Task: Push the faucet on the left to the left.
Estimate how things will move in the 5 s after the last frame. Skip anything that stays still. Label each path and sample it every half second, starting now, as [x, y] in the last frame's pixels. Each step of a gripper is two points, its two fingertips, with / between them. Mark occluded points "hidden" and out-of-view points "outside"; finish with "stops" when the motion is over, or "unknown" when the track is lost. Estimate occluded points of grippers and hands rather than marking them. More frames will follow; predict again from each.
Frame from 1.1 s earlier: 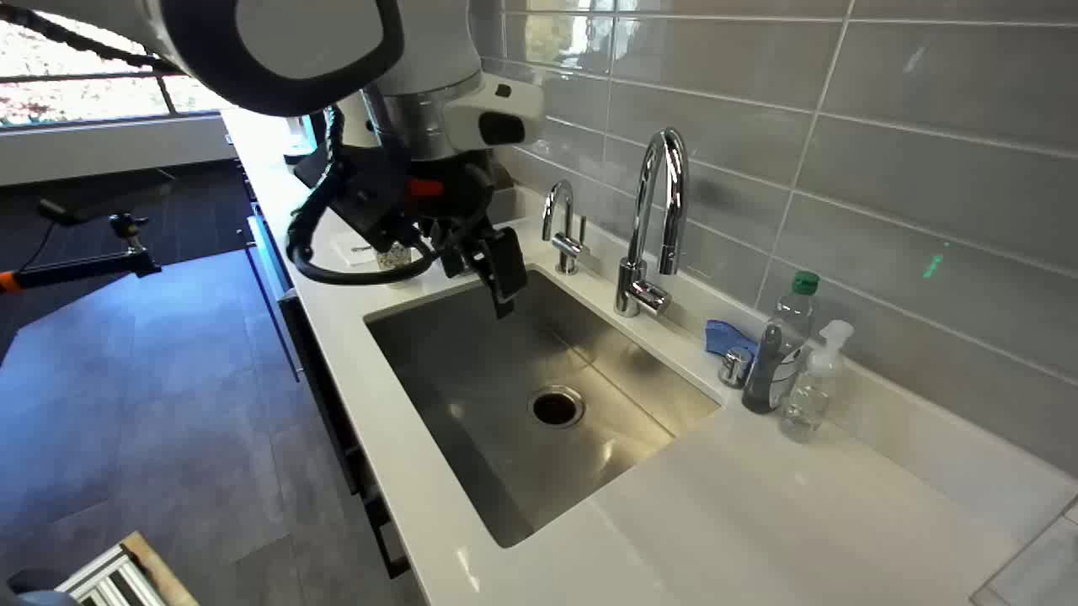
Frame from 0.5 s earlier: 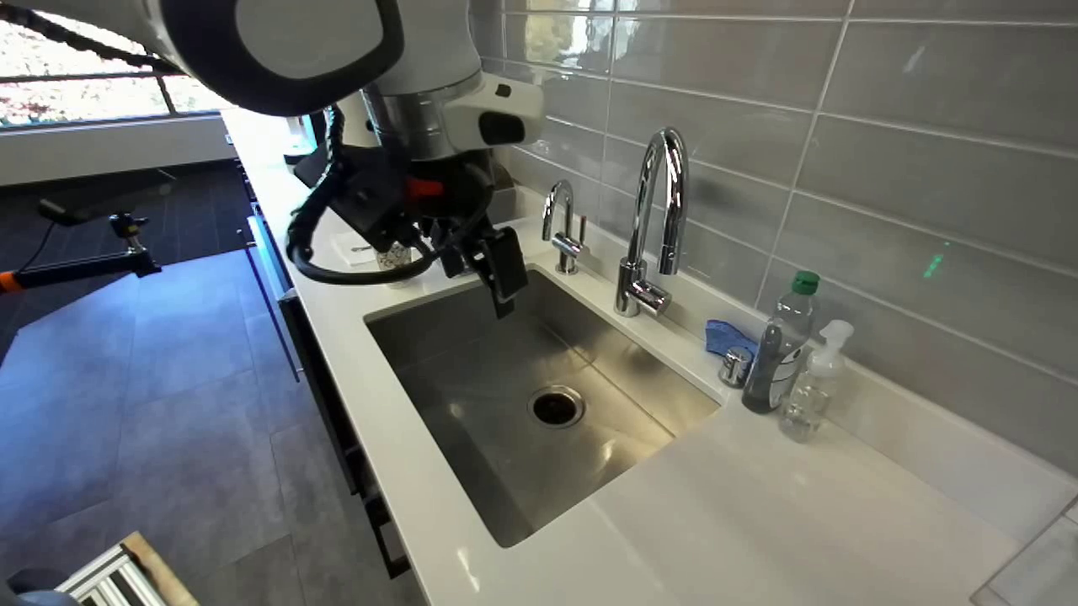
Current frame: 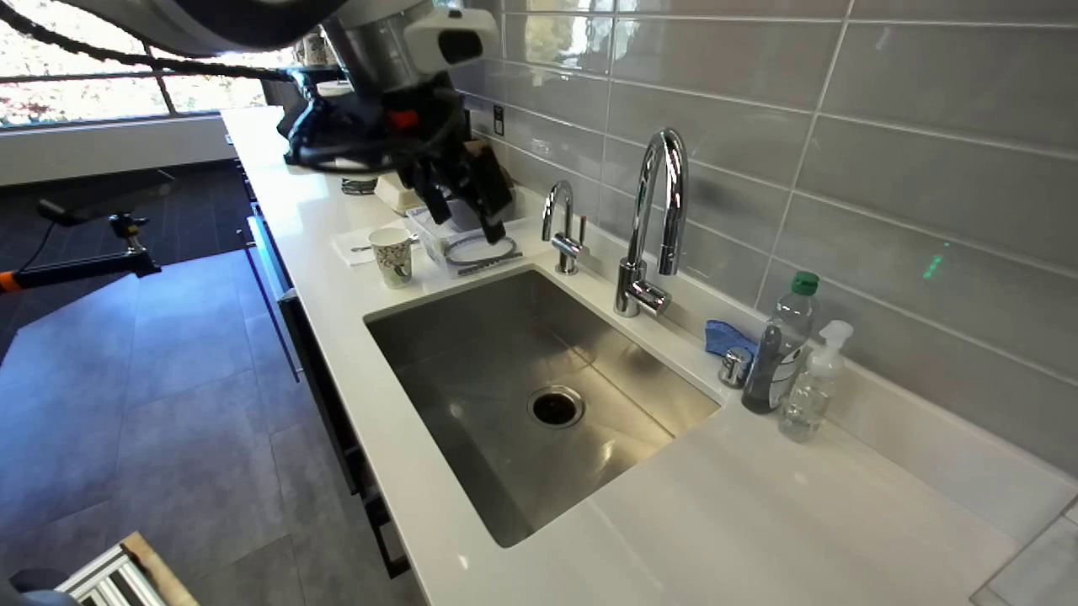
gripper: [498, 238]/[448, 222] [505, 96]/[454, 114] [550, 90]/[507, 105] [543, 121]/[533, 124] [551, 153]/[550, 153] [557, 166]/[556, 166] [562, 190]/[562, 190] [565, 194]/[565, 194] [552, 196]/[552, 196] [542, 192]/[542, 192] [557, 186]/[556, 186]

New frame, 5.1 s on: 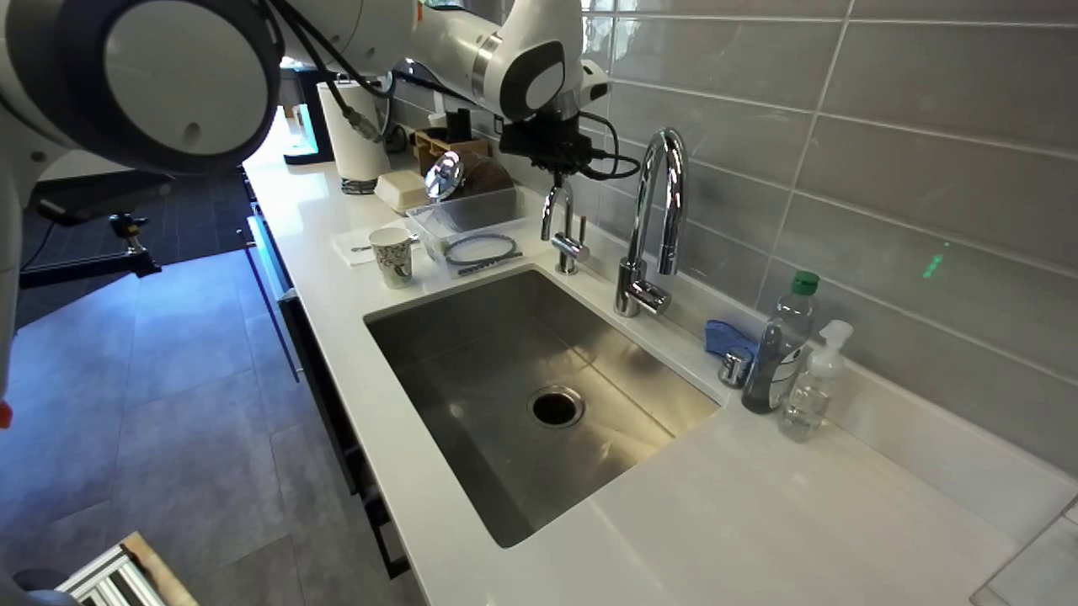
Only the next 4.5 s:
gripper: [560, 185]/[560, 185] [567, 196]/[567, 196] [560, 203]/[560, 203] [554, 203]/[554, 203] [546, 201]/[546, 201] [543, 200]/[542, 200] [548, 213]/[547, 213] [578, 218]/[550, 212] [564, 190]/[508, 180] unknown

